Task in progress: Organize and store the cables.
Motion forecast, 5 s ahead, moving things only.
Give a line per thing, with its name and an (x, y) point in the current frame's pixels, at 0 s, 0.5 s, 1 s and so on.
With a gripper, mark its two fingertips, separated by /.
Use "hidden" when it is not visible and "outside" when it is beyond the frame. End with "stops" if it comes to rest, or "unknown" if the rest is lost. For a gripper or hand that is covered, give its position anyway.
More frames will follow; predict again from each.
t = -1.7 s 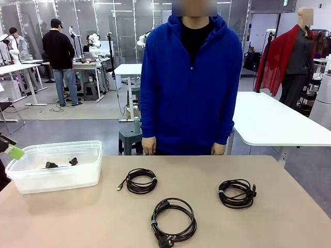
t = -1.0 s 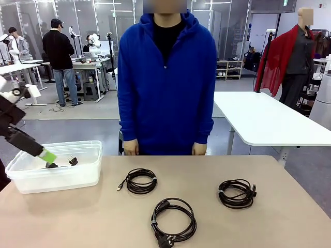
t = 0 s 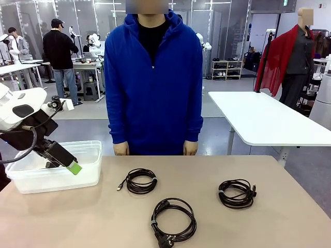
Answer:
robot's left gripper: (78, 171)/(62, 163) (79, 174)/(64, 166) (85, 181)/(69, 172) (94, 194)/(79, 184) (99, 200)/(84, 189) (98, 198)/(83, 188) (116, 208)/(100, 196) (142, 209)/(126, 198) (153, 214)/(135, 202) (159, 214)/(136, 205) (159, 213)/(136, 204)

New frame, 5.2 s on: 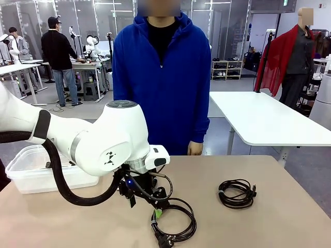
robot's left gripper: (159, 214)/(136, 204) (159, 213)/(135, 204) (159, 224)/(135, 215) (165, 224)/(140, 216) (166, 223)/(141, 216) (166, 222)/(140, 217) (169, 219)/(141, 225) (163, 219)/(137, 228) (162, 218)/(136, 228) (164, 218)/(138, 226) (154, 224)/(148, 226)

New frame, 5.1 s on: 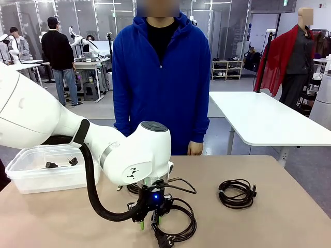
coiled black power cable: (173, 222) (172, 222) (169, 218) (164, 213) (162, 212) (159, 210) (137, 182) (93, 153) (81, 150) (72, 148) (69, 150)
robot's left gripper: (152, 224)/(150, 225) (155, 223)/(150, 225) (154, 220)/(148, 221) (147, 205)/(141, 205) (146, 204)/(140, 204) (144, 203)/(138, 203) (121, 173)/(115, 172) (79, 144)/(74, 143) (57, 140)/(52, 139) (62, 140)/(57, 140) (55, 141)/(50, 140)

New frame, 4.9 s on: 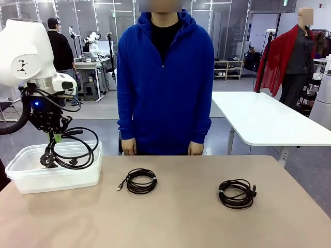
coiled black power cable: (70, 149) (64, 154) (57, 159) (54, 163) (55, 165) (52, 166) (50, 166) stops
robot's left gripper: (58, 141)/(53, 140) (48, 143)/(43, 143) (43, 155)/(39, 155) (45, 165)/(40, 165) (48, 166)/(41, 166) (51, 157)/(36, 156) (52, 156)/(31, 154) (54, 157)/(31, 155) (54, 157)/(31, 155) (54, 157)/(31, 155) (51, 141)/(29, 139)

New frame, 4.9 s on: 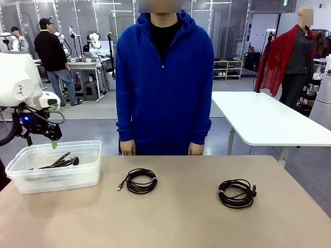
robot's left gripper: (54, 146)/(31, 144) (42, 132)/(22, 127) (21, 142)/(6, 133) (7, 150)/outside outside outside outside outside outside (35, 157)/(35, 139) (99, 157)/(96, 140)

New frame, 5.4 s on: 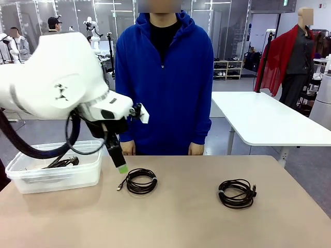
robot's left gripper: (123, 169)/(118, 151) (129, 171)/(122, 154) (130, 171)/(122, 154) (147, 172)/(135, 159) (153, 173)/(135, 164) (159, 175)/(139, 169) (164, 174)/(145, 171) (166, 176)/(146, 177) (161, 183)/(152, 183) (157, 182)/(155, 182) (157, 181)/(154, 181)

